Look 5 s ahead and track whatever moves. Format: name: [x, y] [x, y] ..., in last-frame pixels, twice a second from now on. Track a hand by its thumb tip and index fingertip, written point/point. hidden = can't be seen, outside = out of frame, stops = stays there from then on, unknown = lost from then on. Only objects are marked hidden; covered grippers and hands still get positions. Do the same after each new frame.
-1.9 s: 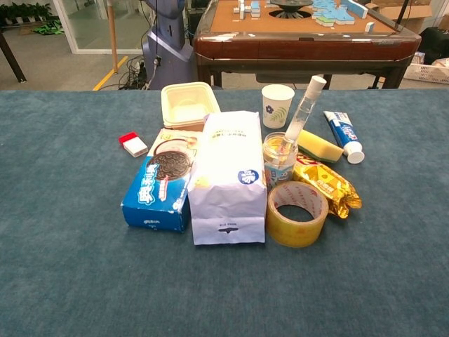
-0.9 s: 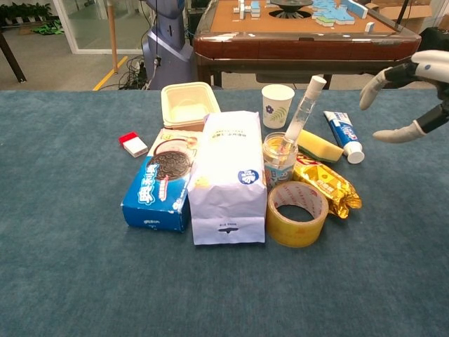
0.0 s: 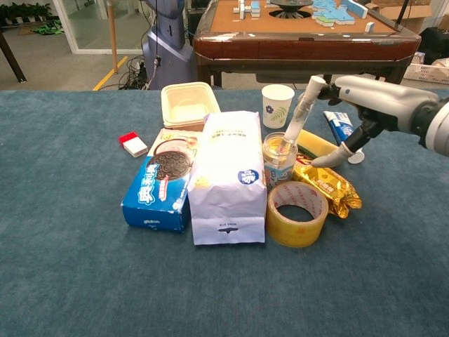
clear test tube with white stopper: [295, 128] [292, 132] [290, 135] [290, 135] [289, 135] [290, 118] [319, 82] [365, 41] [379, 56] [402, 62] [409, 67]
right robot hand: [311, 164]/[295, 118] [290, 158]/[277, 119] [281, 143]/[275, 124] [281, 143]/[281, 131] [281, 142]/[281, 134] [284, 130]/[283, 119] [322, 83]/[316, 77] [380, 18]/[370, 22] [390, 42]/[380, 42] [407, 57]/[398, 54] [411, 68]/[403, 63]

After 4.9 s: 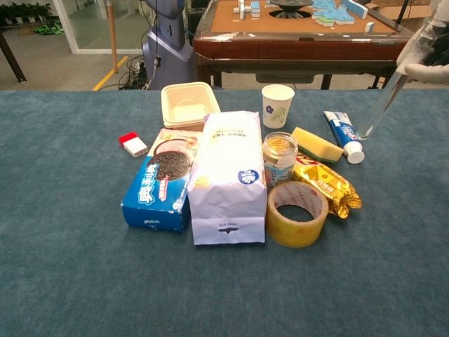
clear test tube with white stopper: [403, 69] [424, 60] [430, 58] [429, 61] [430, 69] [420, 78] [382, 78] [331, 70] [302, 85] [287, 115] [286, 133]
right robot hand: [405, 69]/[398, 65] [425, 67]/[418, 60] [430, 62]/[423, 56] [431, 62]/[424, 56] [431, 71]/[424, 66] [422, 78]/[414, 74] [386, 76]/[378, 73] [334, 66]/[326, 64] [301, 83]/[296, 79] [283, 120]/[281, 113] [293, 140]/[288, 112]

